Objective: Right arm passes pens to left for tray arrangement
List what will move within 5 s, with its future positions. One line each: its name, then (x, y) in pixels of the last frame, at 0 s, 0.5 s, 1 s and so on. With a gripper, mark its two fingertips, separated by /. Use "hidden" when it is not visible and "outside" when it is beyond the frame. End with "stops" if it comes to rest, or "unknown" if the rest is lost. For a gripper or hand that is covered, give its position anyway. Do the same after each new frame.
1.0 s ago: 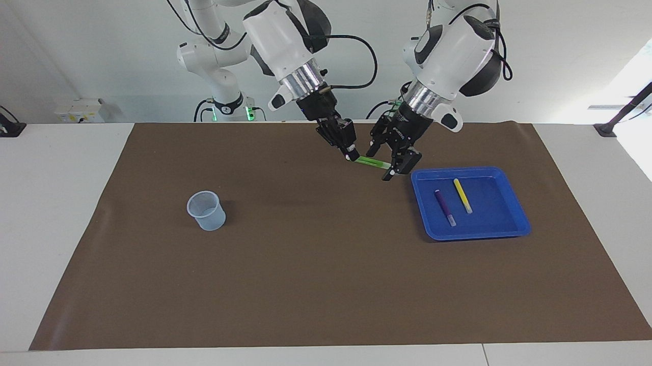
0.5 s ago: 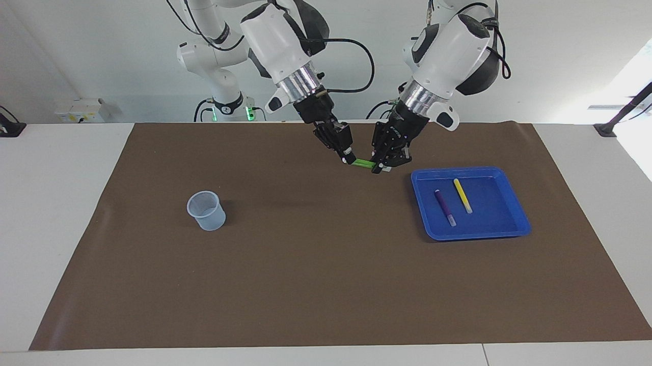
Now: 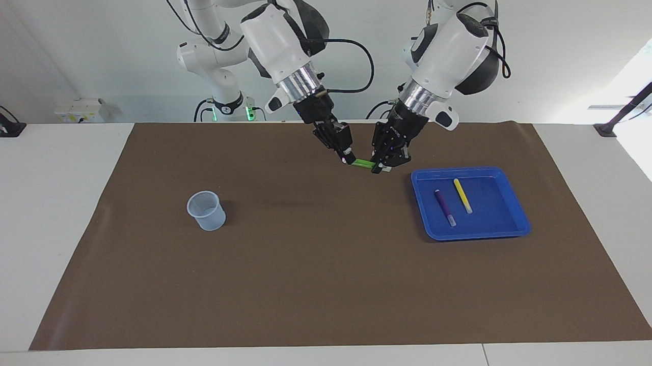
green pen: (366, 165) (371, 168) (405, 178) (440, 180) (481, 188) (481, 190) stops
robot's left gripper: (376, 173)/(373, 168) (381, 175)/(378, 170) (416, 188)/(415, 183) (470, 189)/(473, 187) (483, 197)/(488, 196) (482, 199)/(487, 198) (477, 199)/(494, 197) (476, 191)/(504, 188) (468, 160)/(499, 156) (466, 139)/(498, 135) (473, 136)/(506, 133)
robot's right gripper: (349, 162)/(353, 162) (338, 158)/(355, 160) (278, 162)/(306, 161) (222, 159)/(255, 157) (184, 145)/(219, 144) (134, 141)/(171, 140) (139, 129)/(177, 127) (130, 127)/(168, 126) stops

